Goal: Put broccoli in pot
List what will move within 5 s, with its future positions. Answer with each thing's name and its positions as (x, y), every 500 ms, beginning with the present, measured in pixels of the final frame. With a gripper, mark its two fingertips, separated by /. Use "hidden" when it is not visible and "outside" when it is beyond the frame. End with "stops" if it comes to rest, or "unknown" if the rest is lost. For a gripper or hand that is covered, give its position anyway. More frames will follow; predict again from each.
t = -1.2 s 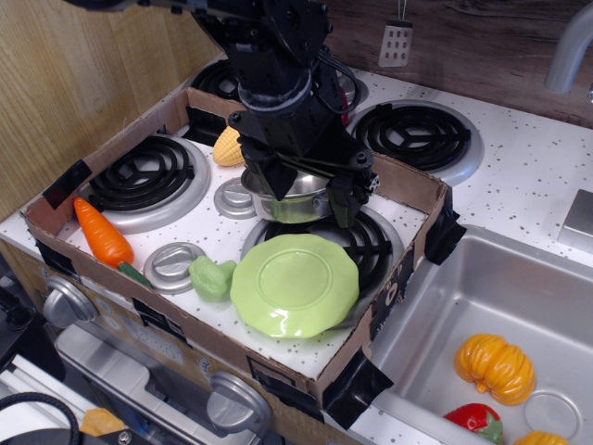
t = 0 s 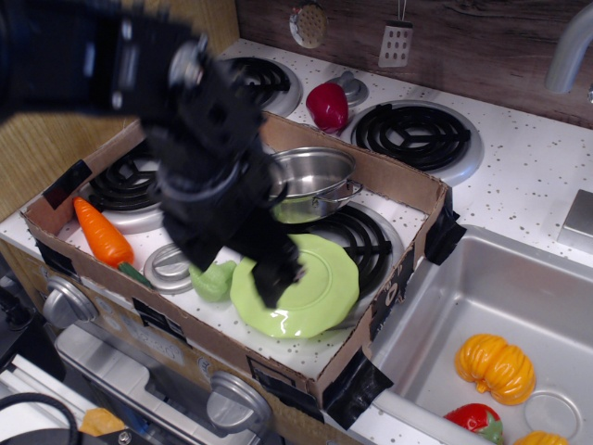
green toy broccoli: (212, 279) (212, 279) (212, 280) (211, 280) (211, 283) (213, 272) (223, 207) (246, 155) (284, 141) (295, 160) (284, 172)
black robot gripper: (201, 270)/(271, 307) (196, 270)/(259, 304) (192, 271)/(248, 301) (189, 273)/(240, 299) (189, 276)/(237, 301) (191, 266)/(236, 290) (202, 200)/(247, 227) (226, 149)/(270, 176) (258, 114)/(303, 144) (287, 115)/(351, 145) (313, 132)/(404, 156)

